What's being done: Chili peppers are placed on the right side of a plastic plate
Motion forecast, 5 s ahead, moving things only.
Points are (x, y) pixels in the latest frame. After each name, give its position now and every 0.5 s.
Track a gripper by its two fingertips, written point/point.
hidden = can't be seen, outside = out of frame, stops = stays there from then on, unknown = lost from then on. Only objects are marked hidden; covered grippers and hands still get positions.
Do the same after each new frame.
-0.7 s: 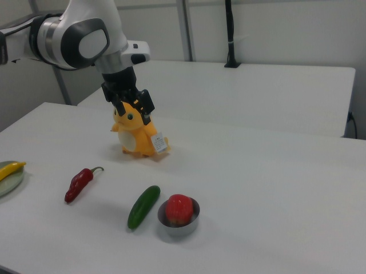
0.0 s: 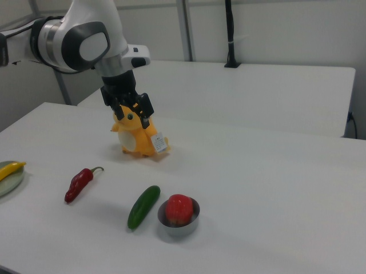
red chili pepper: (79, 183) (79, 183) (79, 183) (79, 183) (79, 183) (72, 182) (57, 180) (42, 178) (32, 179) (30, 185) (27, 190)
gripper: (146, 127)/(122, 119) (145, 128)/(122, 121) (129, 142)/(105, 136) (100, 155)/(79, 148) (87, 172)/(68, 165) (91, 185)/(77, 180) (88, 182)/(81, 179) (60, 175)/(52, 173) (34, 179)/(26, 177) (30, 184)/(21, 180) (33, 182)/(16, 175)

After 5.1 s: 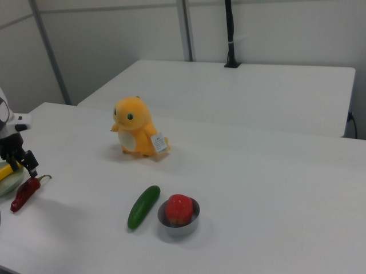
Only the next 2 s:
gripper: (34, 177)/(16, 171) (53, 149)/(33, 147) (95, 133)/(78, 129) (130, 129)/(110, 121) (139, 135)/(118, 126)

